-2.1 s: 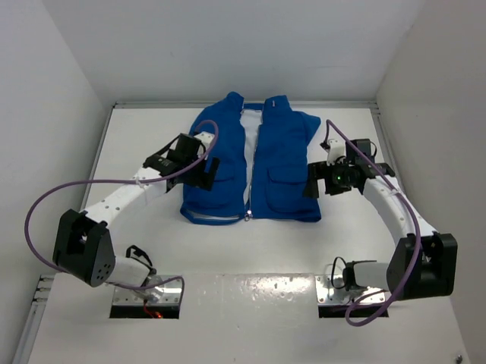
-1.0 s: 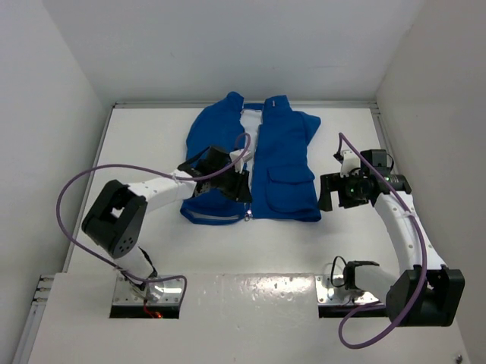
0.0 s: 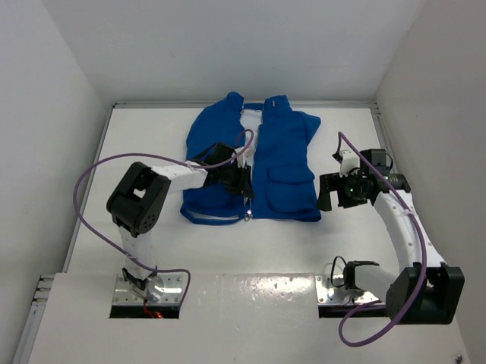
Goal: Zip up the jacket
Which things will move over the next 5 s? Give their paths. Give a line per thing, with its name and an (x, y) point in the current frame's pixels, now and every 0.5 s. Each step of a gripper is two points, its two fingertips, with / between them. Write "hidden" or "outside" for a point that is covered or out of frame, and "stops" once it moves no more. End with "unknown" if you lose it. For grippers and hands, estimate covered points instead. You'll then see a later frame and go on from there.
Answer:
robot's left gripper: (249, 195)/(254, 196) (249, 199)/(254, 199) (253, 199)/(257, 199) (251, 198)/(256, 198) (254, 187)/(259, 187) (253, 198)/(256, 198) (254, 204)/(256, 204) (257, 204)/(258, 205) (256, 205)/(258, 205) (260, 203)/(260, 203) (274, 192)/(275, 192)
robot's right gripper: (317, 206)/(340, 202) (317, 205)/(341, 201) (317, 205)/(341, 200) (317, 205)/(341, 200) (317, 205)/(341, 200) (317, 205)/(341, 200) (316, 205)/(339, 200) (313, 204)/(336, 201) (312, 204)/(335, 202) (310, 205)/(332, 202) (297, 202)/(317, 202)

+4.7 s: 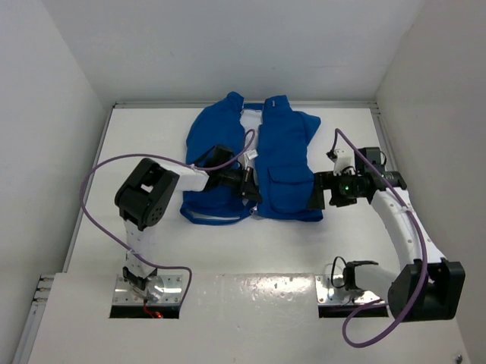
robot's left gripper: (263, 200)/(263, 200) (278, 190)/(278, 190) (287, 187)/(287, 187) (288, 186)/(288, 186) (288, 185)/(288, 185) (268, 177)/(273, 178) (237, 178)/(244, 182) (233, 198)/(240, 203) (225, 206)/(241, 213) (228, 211)/(236, 214) (229, 208)/(238, 211)
robot's right gripper: (307, 206)/(328, 202) (292, 200)/(311, 203) (284, 198)/(297, 201) (285, 197)/(291, 200) (286, 195)/(287, 196) (291, 197)/(291, 197) (296, 207)/(297, 207) (295, 202)/(295, 202) (297, 201)/(297, 201) stops

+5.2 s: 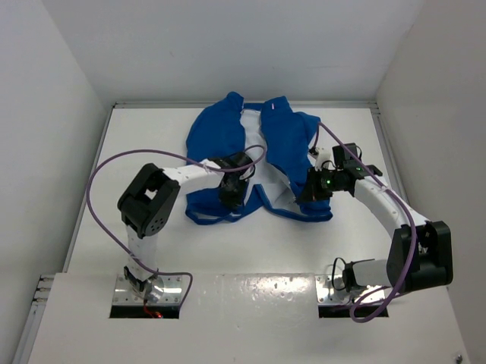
blue jacket with white lining: (254, 162) (252, 160) (252, 159) (249, 160) (248, 162) (249, 164) (247, 165) stops
robot's left gripper: (234, 208)/(235, 209) (222, 201)/(223, 201) (205, 183)/(205, 183) (190, 180)/(192, 180) (180, 177)/(182, 177) (172, 171)/(174, 171) (205, 172)/(205, 172) (216, 206)/(216, 206) (189, 186)/(189, 186) (190, 187)/(190, 187) (195, 196)/(196, 197)
robot's right gripper: (299, 200)/(299, 200) (299, 200)/(299, 200) (311, 198)/(311, 198) (322, 200)/(322, 200) (329, 202)/(329, 202) (335, 203)/(335, 204) (307, 197)/(307, 197) (296, 197)/(296, 197) stops

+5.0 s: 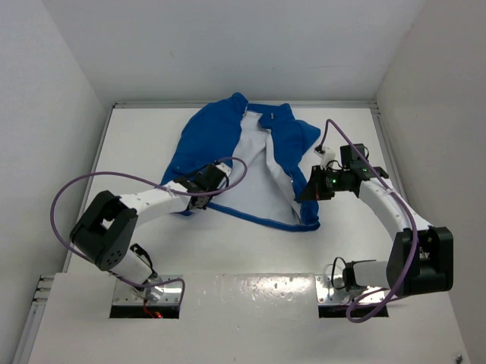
robot's left gripper: (195, 196)/(197, 198) (194, 198)/(199, 202) (191, 197)/(201, 204) (194, 196)/(205, 204) (192, 195)/(204, 205) (194, 200)/(208, 211) (195, 205)/(204, 212) (201, 207)/(201, 207) (192, 179)/(192, 179) (172, 176)/(172, 176) (159, 174)/(159, 174)
robot's right gripper: (299, 198)/(299, 198) (299, 198)/(299, 198) (300, 198)/(300, 198) (300, 198)/(300, 198) (300, 198)/(300, 198) (300, 198)/(301, 198) (301, 198)/(301, 198) (301, 198)/(301, 198) (301, 198)/(301, 198) (322, 196)/(322, 196) (348, 198)/(349, 198)

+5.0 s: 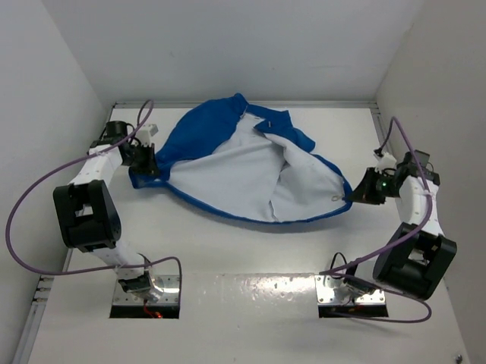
blue jacket with white lining: (244, 162) (244, 158) (244, 156) (245, 155) (247, 166) (244, 171) stops
robot's left gripper: (159, 174)/(159, 174) (153, 170)/(154, 170) (153, 165)/(153, 165) (151, 162)/(152, 162) (147, 162)/(147, 162) (168, 173)/(168, 173) (166, 184)/(166, 184) (176, 190)/(177, 190) (176, 193)/(181, 196) (174, 184)/(183, 190) (177, 188)/(185, 195)
robot's right gripper: (348, 198)/(349, 198) (361, 198)/(361, 198) (365, 199)/(365, 199) (366, 200)/(366, 200) (368, 197)/(368, 198) (348, 193)/(349, 193) (341, 192)/(342, 192) stops

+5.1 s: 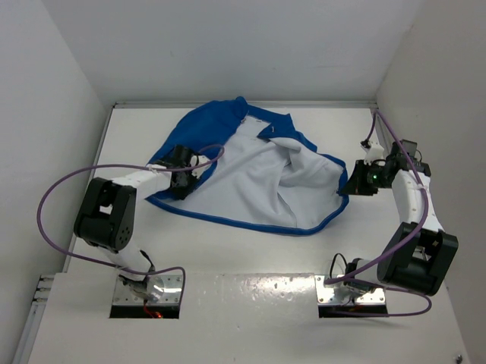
robot's left gripper: (178, 191)/(183, 196) (176, 191)/(176, 191) (189, 172)/(189, 172) (195, 183)/(195, 183) (193, 197)/(194, 198) (189, 201)/(192, 203) (186, 201)/(189, 204) (185, 205)/(185, 205) (199, 188)/(199, 188) (229, 167)/(229, 167) (237, 167)/(237, 167)
robot's right gripper: (341, 191)/(341, 192) (339, 191)/(340, 191) (322, 193)/(323, 193) (313, 192)/(313, 192) (314, 193)/(314, 193) (315, 194)/(315, 194) (315, 194)/(315, 194) (315, 194)/(315, 194) (303, 193)/(303, 193) (282, 191)/(282, 191) (277, 197)/(277, 197)

